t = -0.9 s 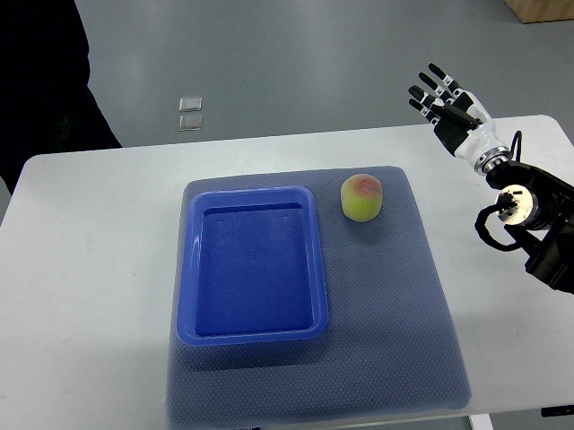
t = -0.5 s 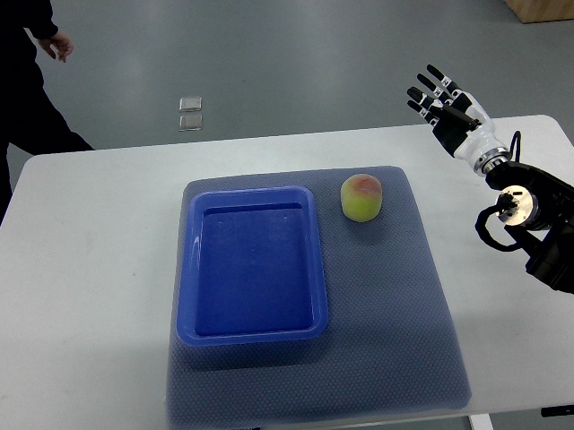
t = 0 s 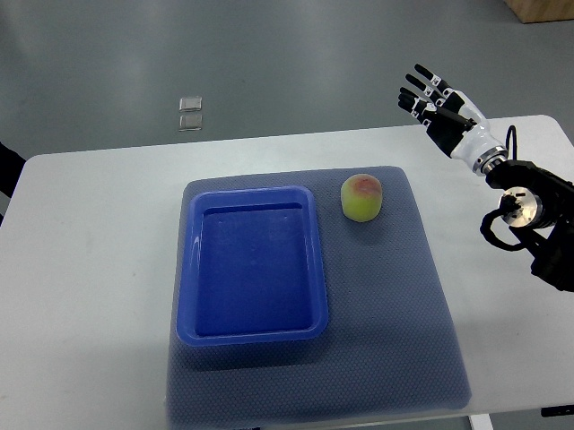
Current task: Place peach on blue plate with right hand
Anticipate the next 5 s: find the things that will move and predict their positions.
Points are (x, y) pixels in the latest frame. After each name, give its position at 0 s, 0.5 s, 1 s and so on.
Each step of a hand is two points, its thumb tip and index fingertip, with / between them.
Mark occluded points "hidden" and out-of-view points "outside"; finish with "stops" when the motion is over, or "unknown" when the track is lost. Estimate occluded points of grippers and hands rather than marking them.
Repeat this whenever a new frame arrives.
yellow-red peach: (361, 197) (361, 197) (361, 197) (361, 197) (361, 197) (361, 198) (360, 197) (347, 173) (283, 183) (232, 224) (232, 243)
black and white robot hand: (423, 113)/(416, 66) (409, 135)/(388, 81) (359, 188)/(335, 130) (361, 215)/(317, 168) (372, 217)/(327, 175) (376, 220)/(332, 181) (372, 218)/(335, 186) (358, 195)/(322, 163) (298, 205)/(257, 173) (250, 239)/(203, 207) (257, 223)/(209, 179)

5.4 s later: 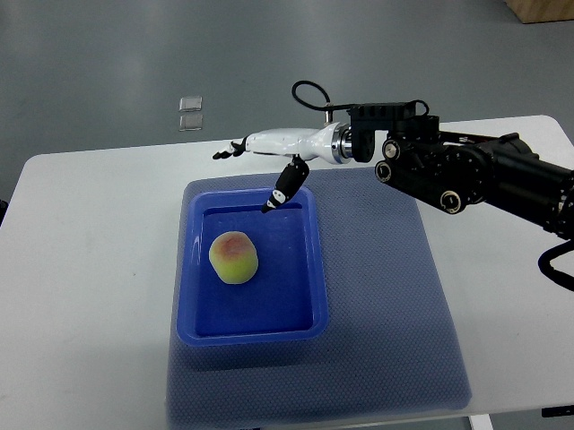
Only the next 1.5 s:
black and white robot hand: (263, 211)/(213, 157) (333, 141)/(333, 92) (375, 109)/(397, 70) (394, 105)/(420, 77)

